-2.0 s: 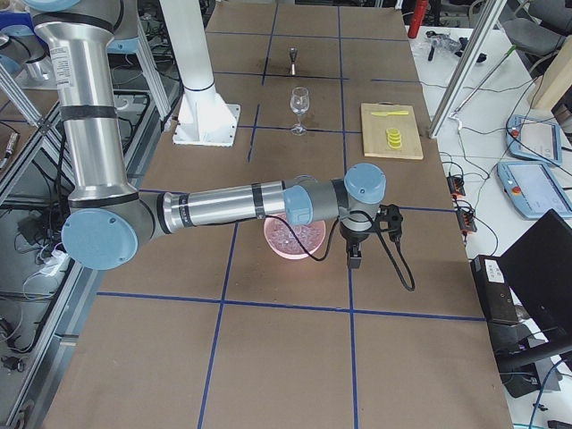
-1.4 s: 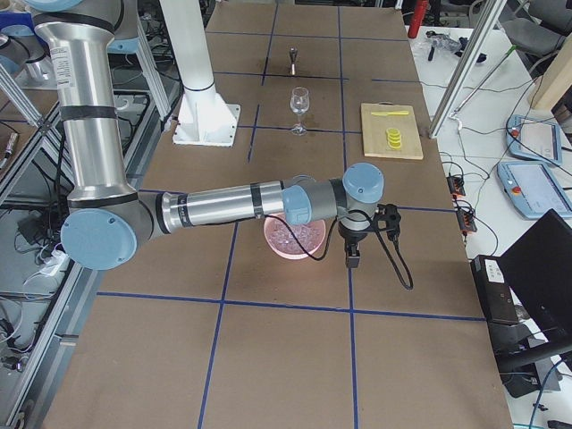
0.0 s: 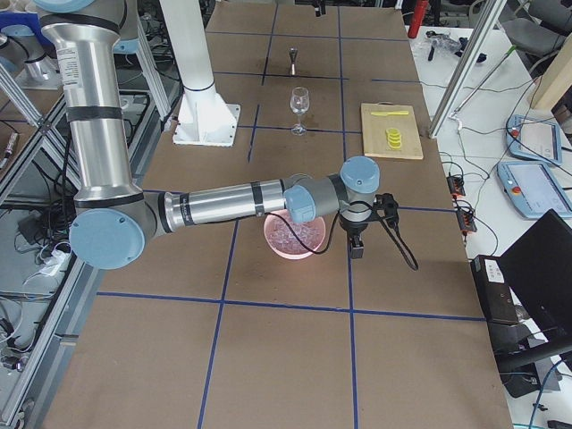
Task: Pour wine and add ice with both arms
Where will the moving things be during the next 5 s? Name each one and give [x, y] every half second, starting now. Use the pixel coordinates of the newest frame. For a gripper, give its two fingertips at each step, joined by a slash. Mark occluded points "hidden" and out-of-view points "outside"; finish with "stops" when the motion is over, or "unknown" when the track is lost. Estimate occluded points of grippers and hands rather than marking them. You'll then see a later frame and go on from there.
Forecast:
robot's left gripper: [320, 18]/[315, 20] [300, 23]/[296, 26] [285, 35]/[283, 39] [275, 49]/[274, 55] [277, 56]/[276, 62] [285, 53]/[284, 61] [290, 55]/[288, 64] [291, 60]/[289, 69] [292, 65]/[291, 70] stops

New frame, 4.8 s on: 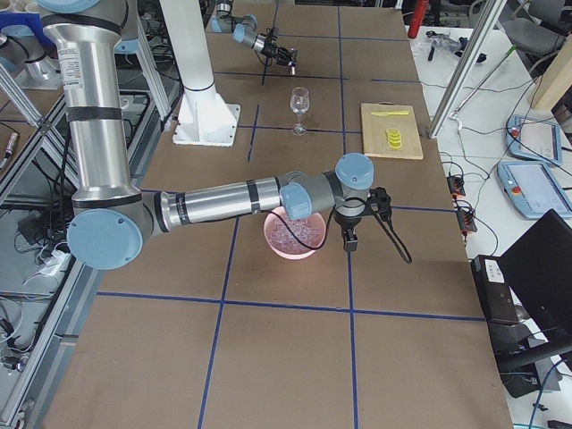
steel jigger: [293, 62] [294, 59] [294, 57] [295, 59] [296, 62] [296, 69] [298, 74] [301, 74] stops
robot's left gripper: [293, 64]/[293, 67] [294, 64]/[293, 66] [294, 61]/[294, 63] [295, 64]/[294, 66] [299, 66]/[298, 68] [297, 74]/[295, 76] [303, 78]/[301, 82] [305, 80]/[302, 84] [304, 81]/[301, 85] [305, 80]/[302, 84] [309, 80]/[306, 83]

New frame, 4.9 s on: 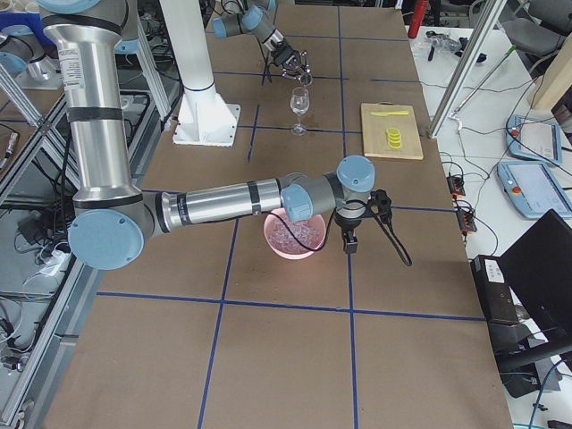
steel jigger: [305, 72] [303, 73] [302, 73] [302, 73] [305, 70] [307, 65] [309, 60] [310, 54] [310, 49] [308, 46] [306, 48]
robot's left gripper: [309, 80]/[305, 83] [308, 77]/[304, 80] [305, 78]/[301, 80] [306, 79]/[303, 81] [309, 77]/[305, 79] [313, 71]/[310, 74] [314, 68]/[311, 71] [312, 62]/[309, 66] [313, 52]/[312, 55] [311, 43]/[310, 45] [308, 54]/[307, 55]
robot's right gripper: [341, 221]/[346, 248] [341, 220]/[346, 247] [340, 221]/[346, 247] [340, 221]/[346, 247] [340, 220]/[346, 247] [341, 212]/[346, 238] [343, 195]/[345, 221] [342, 186]/[344, 212] [334, 186]/[334, 211] [326, 192]/[325, 216] [325, 193]/[323, 217]

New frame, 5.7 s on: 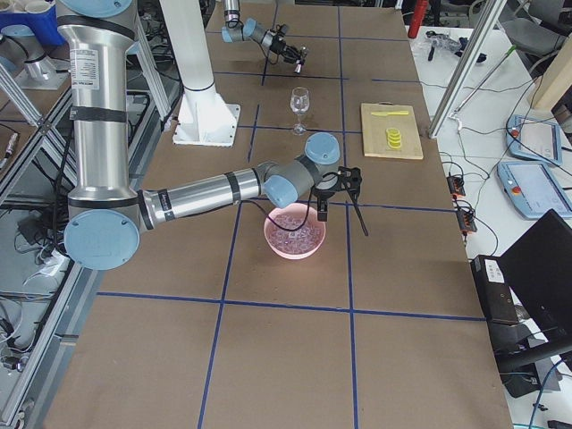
clear ice cube: [290, 238] [290, 238] [290, 238] [290, 238] [290, 238] [290, 238] [290, 238] [290, 238] [291, 237] [295, 226] [299, 215]
robot's left gripper: [302, 64]/[301, 66] [300, 66]/[299, 68] [300, 63]/[297, 69] [298, 61]/[293, 69] [291, 54]/[283, 62] [292, 43]/[281, 51] [295, 37]/[285, 43] [305, 33]/[296, 38] [307, 32]/[298, 37] [308, 31]/[299, 36] [310, 26]/[302, 31]
robot's right gripper: [324, 192]/[323, 217] [324, 192]/[323, 217] [324, 191]/[323, 216] [324, 191]/[322, 216] [324, 190]/[322, 215] [323, 190]/[322, 215] [314, 197]/[311, 221] [301, 211]/[295, 233] [296, 217]/[291, 237] [293, 229]/[291, 235] [294, 226]/[292, 233]

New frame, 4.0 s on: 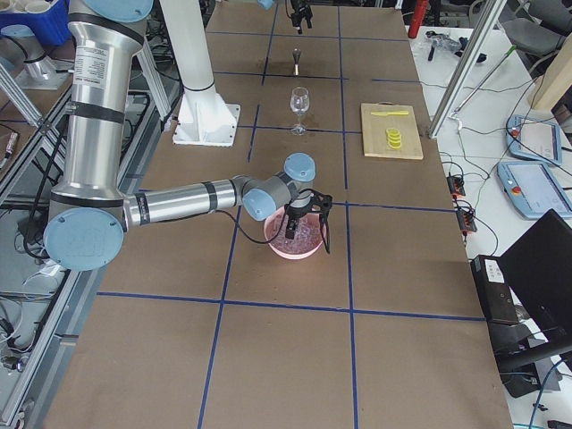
clear ice cube: [290, 238] [294, 227] [298, 216] [302, 205] [314, 160] [309, 133] [302, 108] [297, 89] [298, 97] [299, 104] [299, 106]
robot's left gripper: [307, 32]/[298, 37] [307, 31]/[299, 36] [309, 27]/[301, 32] [319, 24]/[312, 30] [339, 12]/[333, 20] [335, 5]/[331, 9] outside/[329, 5] stops
robot's right gripper: [297, 217]/[291, 237] [294, 229]/[291, 236] [294, 227]/[292, 234] [309, 196]/[307, 203] [323, 153]/[321, 160] [320, 121]/[317, 128] [308, 96]/[306, 101] [299, 82]/[297, 88] [300, 81]/[296, 89] [305, 76]/[296, 93] [314, 97]/[306, 116]

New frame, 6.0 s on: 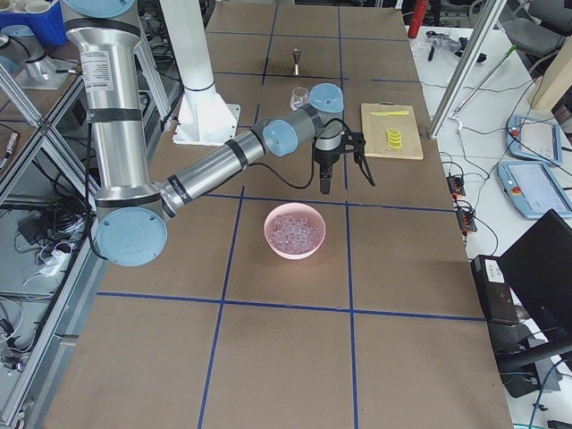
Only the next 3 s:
robot's right gripper: [326, 170]/[325, 192] [321, 191]/[323, 215] [318, 208]/[322, 233] [317, 228]/[323, 255] [317, 257]/[324, 287] [320, 263]/[326, 293] [324, 260]/[330, 290]

